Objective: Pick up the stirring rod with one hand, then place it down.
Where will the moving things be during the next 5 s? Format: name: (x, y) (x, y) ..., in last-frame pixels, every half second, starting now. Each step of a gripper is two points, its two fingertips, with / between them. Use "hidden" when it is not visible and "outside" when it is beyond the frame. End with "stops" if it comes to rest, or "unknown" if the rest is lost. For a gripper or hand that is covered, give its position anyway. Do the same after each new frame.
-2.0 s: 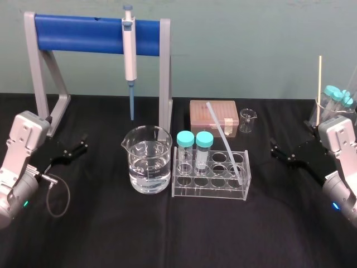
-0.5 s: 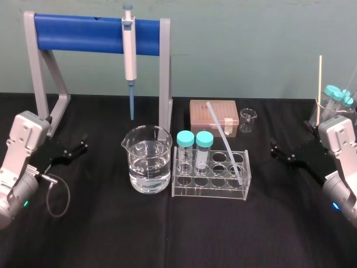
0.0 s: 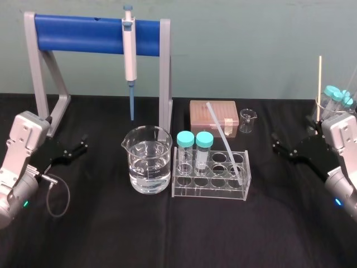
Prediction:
robot's right gripper: (272, 130)/(304, 115) (257, 105)/(288, 87) (231, 102)/(257, 82) (211, 109)/(234, 88) (208, 112)/(230, 93) (201, 117)/(221, 98) (201, 119)/(220, 101) (201, 119)/(220, 101) (202, 117)/(218, 103) (208, 113)/(214, 107) (211, 111)/(213, 110)

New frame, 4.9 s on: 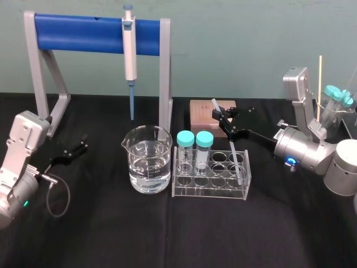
translucent white stirring rod: (228, 142) (229, 138) (230, 124) (233, 105) (238, 97) (242, 98) stops
robot's right gripper: (211, 111)/(213, 110) (212, 107)/(214, 106) (214, 93)/(216, 91) (217, 74)/(219, 72) (228, 65)/(230, 62) (233, 68)/(235, 66) stops

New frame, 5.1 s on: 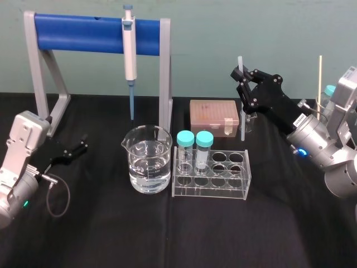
translucent white stirring rod: (242, 98) (240, 99) (233, 102) (228, 107) (231, 111) (235, 114) (238, 116) (236, 119) (233, 127) (232, 136) (233, 138)
robot's right gripper: (233, 68)/(235, 66) (233, 68)/(235, 66) (218, 73)/(220, 70) (217, 77)/(219, 75) (219, 82)/(221, 80) (226, 85)/(228, 83) (227, 86)/(229, 84) (225, 89)/(227, 88) (222, 99)/(224, 97) (219, 108)/(221, 106) (219, 109)/(221, 108)

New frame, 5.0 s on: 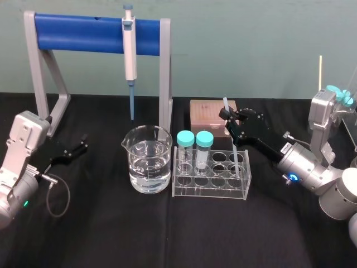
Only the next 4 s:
translucent white stirring rod: (233, 138) (233, 137) (228, 140) (225, 143) stops
robot's right gripper: (219, 109)/(221, 108) (220, 109)/(222, 107) (214, 111)/(224, 102) (209, 115)/(228, 99) (212, 110)/(235, 93) (243, 96)/(272, 86) (258, 109)/(286, 107) stops

